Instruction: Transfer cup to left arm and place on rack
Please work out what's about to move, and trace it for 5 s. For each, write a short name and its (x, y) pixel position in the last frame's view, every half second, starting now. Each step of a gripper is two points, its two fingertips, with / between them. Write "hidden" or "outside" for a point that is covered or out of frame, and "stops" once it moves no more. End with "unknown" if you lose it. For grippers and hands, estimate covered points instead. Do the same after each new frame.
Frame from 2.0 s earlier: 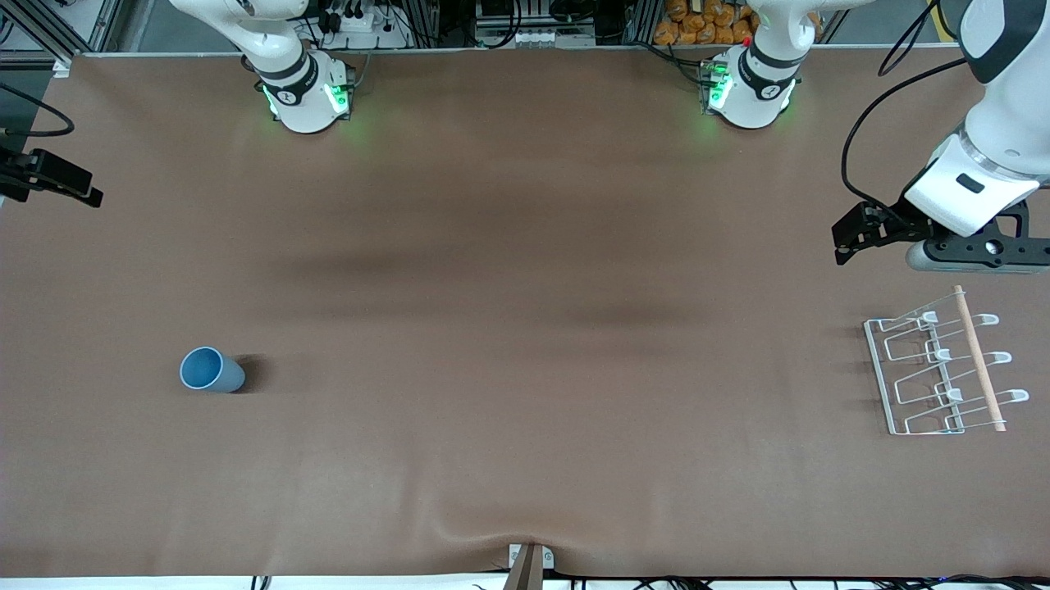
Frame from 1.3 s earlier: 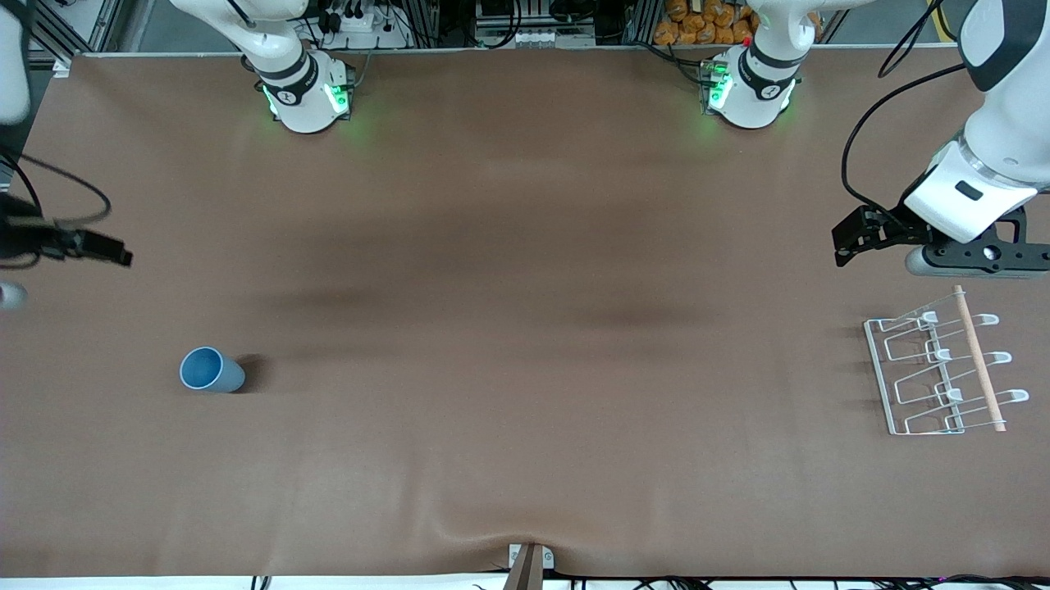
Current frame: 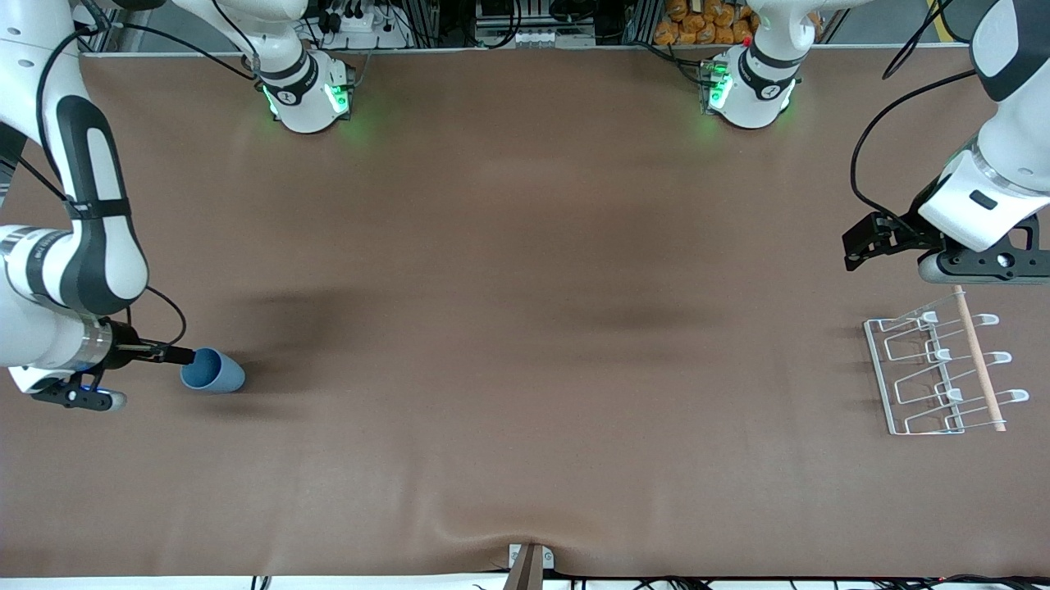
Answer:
blue cup: (212, 370) (212, 370) (212, 370) (212, 370) (221, 366) (237, 355) (306, 351) (404, 336) (476, 318) (549, 296) (597, 274)
robot's left gripper: (849, 266)/(916, 267) (844, 267)/(911, 269) (845, 267)/(911, 269) (845, 267)/(911, 269) (845, 267)/(911, 269) (830, 265)/(892, 270) (807, 278)/(845, 277) (792, 291)/(797, 264) (736, 297)/(736, 243) (673, 292)/(678, 232) (648, 296)/(654, 236)
robot's right gripper: (142, 349)/(188, 357) (154, 354)/(198, 362) (171, 357)/(212, 364) (193, 361)/(205, 363) (202, 362)/(204, 363) (215, 353)/(218, 353) (287, 350)/(289, 350) (390, 329)/(392, 329) (466, 302)/(468, 304) (550, 284)/(552, 286) (586, 264)/(588, 265)

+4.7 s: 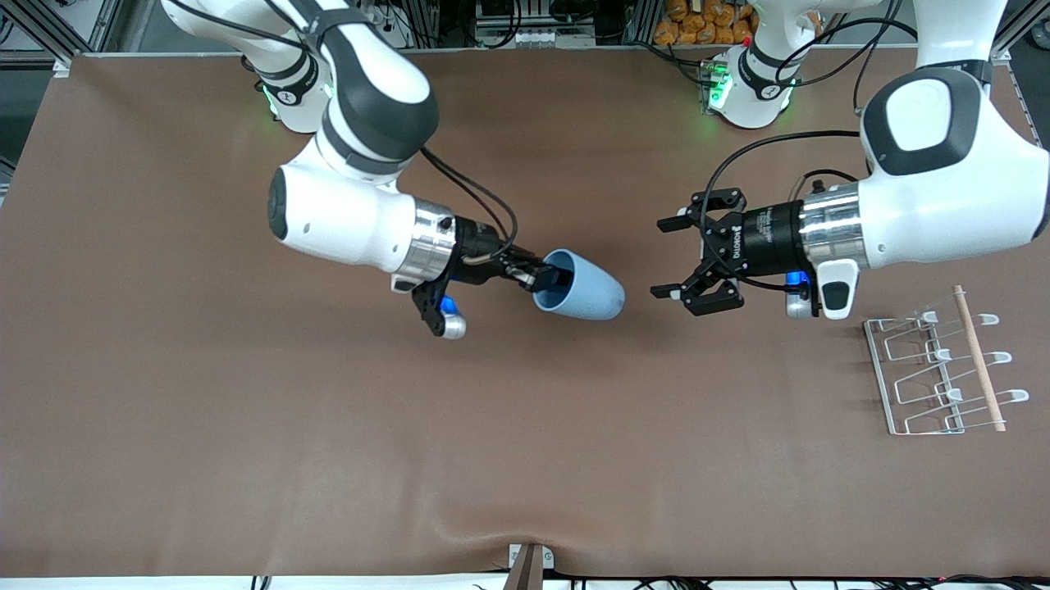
blue cup: (579, 287) (606, 268) (620, 260) (625, 260) (636, 265) (648, 270) (674, 275) (727, 287) (787, 303) (852, 331) (918, 366)
robot's left gripper: (655, 290)/(660, 228) (650, 305)/(654, 245) (640, 315)/(643, 253) (618, 301)/(623, 244) (614, 296)/(618, 250) (633, 307)/(636, 260) (665, 312)/(674, 270) (711, 319)/(735, 289) (772, 333)/(810, 311) (841, 360)/(884, 339) (912, 401)/(957, 380)
robot's right gripper: (567, 276)/(569, 278) (597, 256)/(599, 257) (613, 249)/(615, 250) (613, 250)/(615, 252) (613, 250)/(615, 251) (598, 250)/(616, 265) (526, 246)/(553, 274) (354, 278)/(395, 294) (202, 280)/(257, 284) (50, 238)/(113, 234) (27, 200)/(91, 200)

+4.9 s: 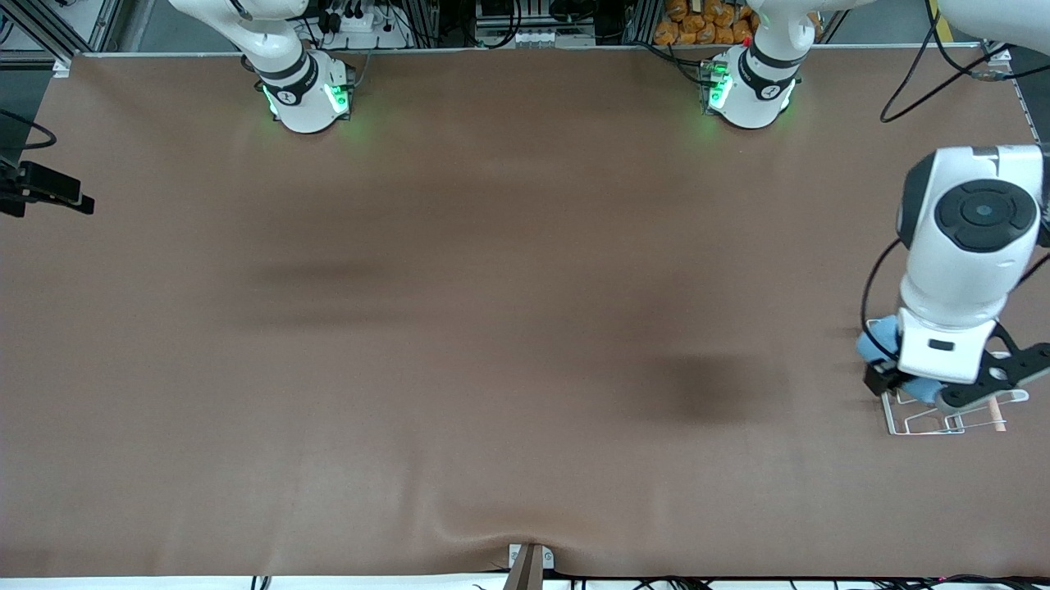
blue cup: (901, 361) (959, 378) (1004, 382) (993, 367) (978, 349) (968, 339) (959, 333) (948, 329) (943, 329) hidden hidden
robot's left gripper: (891, 391)/(935, 370) (964, 413)/(1013, 392) (998, 408)/(1046, 382) (979, 392)/(1020, 363) (976, 373)/(1012, 343) (969, 359)/(999, 327) (963, 355)/(992, 323) (955, 353)/(983, 321) (950, 354)/(978, 322) (951, 357)/(990, 316) (965, 363)/(1008, 321)
robot's right gripper: (26, 210)/(90, 207) (33, 191)/(96, 194) (45, 184)/(109, 189) (45, 189)/(109, 194) (44, 189)/(109, 194) (45, 189)/(110, 195) (46, 189)/(110, 195) (46, 189)/(111, 195) (46, 190)/(110, 196) (43, 195)/(107, 201) (33, 203)/(98, 209)

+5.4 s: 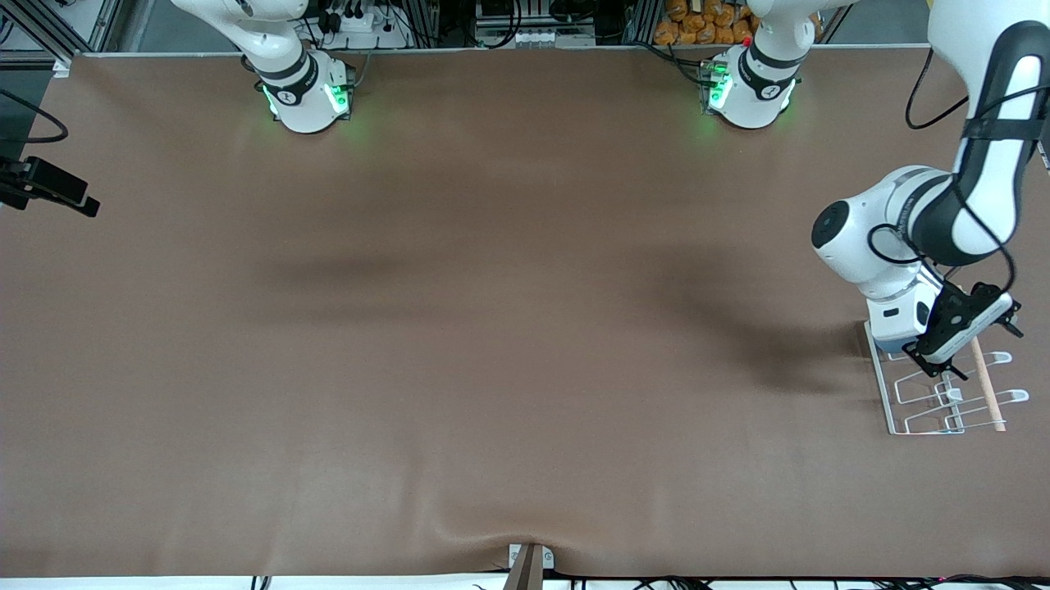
robot's left gripper: (965, 375)/(1014, 336) (950, 385)/(1004, 349) (915, 388)/(972, 359) (891, 385)/(954, 362) (844, 349)/(906, 331) (860, 315)/(926, 308) (871, 270)/(940, 269) (876, 259)/(946, 259) (881, 251)/(953, 254) (893, 250)/(967, 247) (883, 246)/(955, 245)

